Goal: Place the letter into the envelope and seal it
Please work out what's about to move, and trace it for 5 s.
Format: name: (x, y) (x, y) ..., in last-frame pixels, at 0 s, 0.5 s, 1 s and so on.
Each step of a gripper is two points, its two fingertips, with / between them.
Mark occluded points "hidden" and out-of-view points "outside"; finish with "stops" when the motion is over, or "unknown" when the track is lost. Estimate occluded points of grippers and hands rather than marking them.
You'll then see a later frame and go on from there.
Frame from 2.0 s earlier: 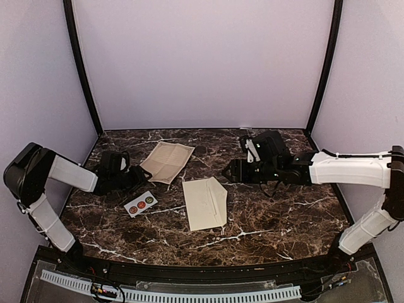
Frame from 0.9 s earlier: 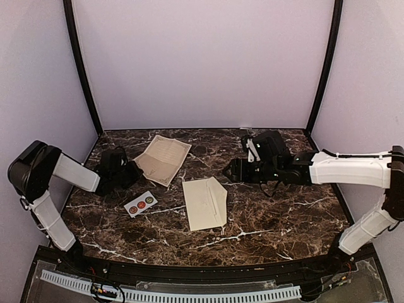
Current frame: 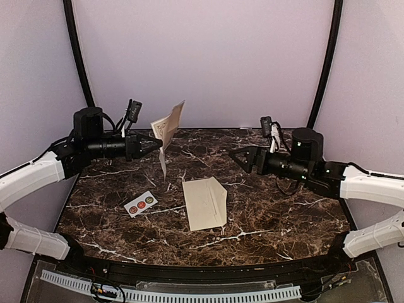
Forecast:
cream lined letter: (167, 134) (201, 149) (195, 155) (197, 156) (197, 155) (202, 154) (203, 147) (202, 151) (199, 155) (199, 159) (198, 162)
robot's left gripper: (161, 143)/(161, 143) (166, 153)/(166, 153) (160, 159)/(160, 159) (157, 158)/(157, 158) (157, 157)/(157, 157) (162, 153)/(157, 158) (129, 123)/(129, 133) (138, 128)/(146, 132) (170, 153)/(173, 162) (181, 154)/(182, 164) (183, 154)/(182, 159)
robot's right gripper: (230, 153)/(245, 153) (246, 150)/(258, 149) (237, 155)/(246, 149) (231, 156)/(235, 152) (234, 157)/(234, 156) (236, 157)/(236, 157) (240, 154)/(240, 154) (242, 155)/(242, 155) (228, 156)/(228, 156) (215, 163)/(215, 163) (213, 166)/(213, 166)

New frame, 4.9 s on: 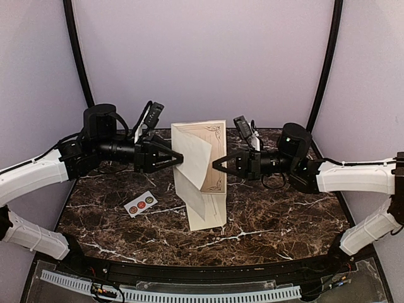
cream lined letter: (198, 162) (200, 162) (197, 152) (196, 150) (197, 150) (201, 151) (203, 149) (202, 152) (198, 177) (198, 187) (198, 196)
robot's left gripper: (183, 154)/(182, 159) (183, 156)/(183, 157) (179, 155)/(179, 155) (179, 153)/(178, 153) (179, 153)/(179, 153) (182, 155)/(181, 159) (182, 159)/(180, 162) (182, 158)/(182, 158) (181, 170)/(181, 170) (180, 180)/(180, 180) (183, 186)/(183, 186)
robot's right gripper: (213, 165)/(213, 165) (212, 165)/(212, 165) (230, 159)/(228, 155) (230, 164)/(228, 154) (216, 167)/(216, 161) (214, 160)/(214, 160) (217, 152)/(217, 152) (220, 152)/(220, 149) (238, 143)/(244, 135) (207, 174)/(212, 166) (203, 184)/(206, 177)

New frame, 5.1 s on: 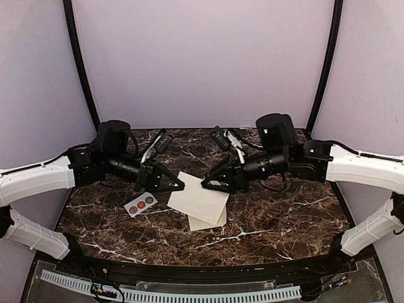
cream lined letter: (199, 198) (199, 195) (199, 195) (199, 194) (199, 187) (196, 174) (192, 156) (187, 137) (193, 124) (214, 126) (204, 160)
robot's left gripper: (184, 187)/(183, 187) (184, 186)/(184, 186) (175, 166)/(178, 176) (181, 179)/(182, 183) (184, 184)/(184, 184) (175, 155)/(175, 155) (161, 130)/(161, 130) (161, 129)/(161, 129) (168, 138)/(167, 134) (160, 152)/(168, 148) (178, 166)/(187, 168)
robot's right gripper: (202, 185)/(205, 178) (201, 185)/(201, 185) (201, 186)/(201, 186) (201, 187)/(201, 187) (200, 185)/(202, 181) (224, 157)/(234, 153) (203, 141)/(210, 145) (193, 133)/(195, 135) (195, 130)/(195, 130) (221, 131)/(221, 131) (209, 165)/(209, 165)

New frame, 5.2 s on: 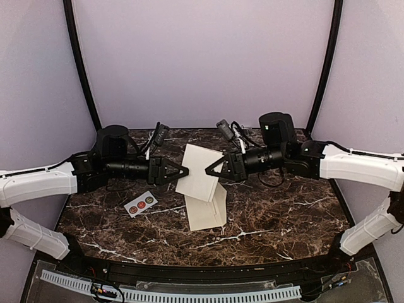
cream lined letter: (200, 172) (196, 170) (191, 164) (189, 156) (192, 154) (207, 164) (221, 177) (222, 188) (223, 194) (222, 196) (218, 198)
robot's left gripper: (184, 171)/(188, 172) (189, 170)/(189, 170) (180, 157)/(180, 157) (178, 154)/(178, 154) (177, 156)/(177, 156) (175, 175)/(183, 172) (178, 198)/(187, 194) (180, 208)/(189, 205) (182, 211)/(189, 209) (185, 211)/(191, 209) (186, 211)/(191, 209)
robot's right gripper: (207, 171)/(207, 171) (205, 171)/(206, 170) (205, 163)/(208, 162) (196, 163)/(199, 163) (198, 156)/(198, 156) (222, 159)/(222, 159) (227, 177)/(227, 177) (228, 188)/(228, 188) (230, 191)/(230, 191) (230, 194)/(230, 194) (228, 198)/(228, 198)

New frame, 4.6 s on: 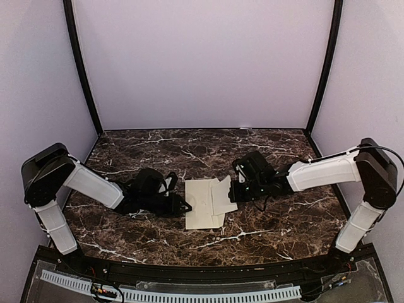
cream lined letter: (222, 196) (218, 198) (214, 199) (212, 200) stops
cream envelope: (205, 203) (206, 203) (206, 203) (206, 203) (206, 202) (206, 202) (206, 202) (208, 202) (211, 201) stops
robot's left gripper: (185, 211)/(191, 209) (186, 211)/(192, 209) (187, 211)/(192, 210) (189, 211)/(193, 210) (181, 204)/(190, 202) (181, 205)/(190, 204) (183, 203)/(190, 201) (185, 201)/(192, 200) (185, 201)/(192, 200) (186, 200)/(193, 199) (190, 199)/(196, 197)
robot's right gripper: (230, 195)/(230, 195) (227, 198)/(227, 198) (221, 199)/(221, 199) (215, 199)/(215, 199) (214, 193)/(224, 192) (216, 190)/(223, 189) (218, 193)/(224, 193) (218, 194)/(224, 193) (219, 192)/(227, 192) (220, 190)/(229, 190) (218, 193)/(223, 192)

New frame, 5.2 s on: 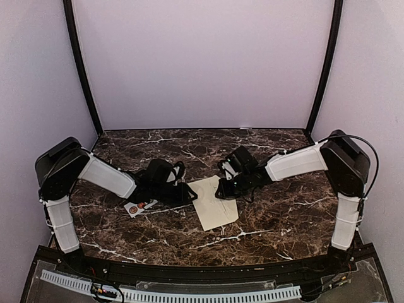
cream envelope: (213, 203) (213, 204) (212, 204) (213, 204) (213, 204) (213, 204) (212, 205) (212, 205) (210, 205) (205, 207) (204, 207)
robot's left gripper: (190, 198)/(197, 197) (191, 198)/(197, 197) (189, 198)/(195, 196) (189, 198)/(196, 197) (190, 198)/(195, 197) (190, 198)/(195, 197) (185, 191)/(192, 190) (183, 197)/(190, 196) (186, 201)/(191, 200) stops
robot's right gripper: (216, 195)/(220, 195) (214, 197)/(217, 196) (216, 186)/(222, 185) (217, 196)/(223, 196) (214, 196)/(220, 195) (212, 196)/(217, 196) (215, 175)/(226, 175) (239, 189)/(244, 189) (229, 196)/(233, 196) (215, 202)/(216, 202) (208, 204)/(209, 204)

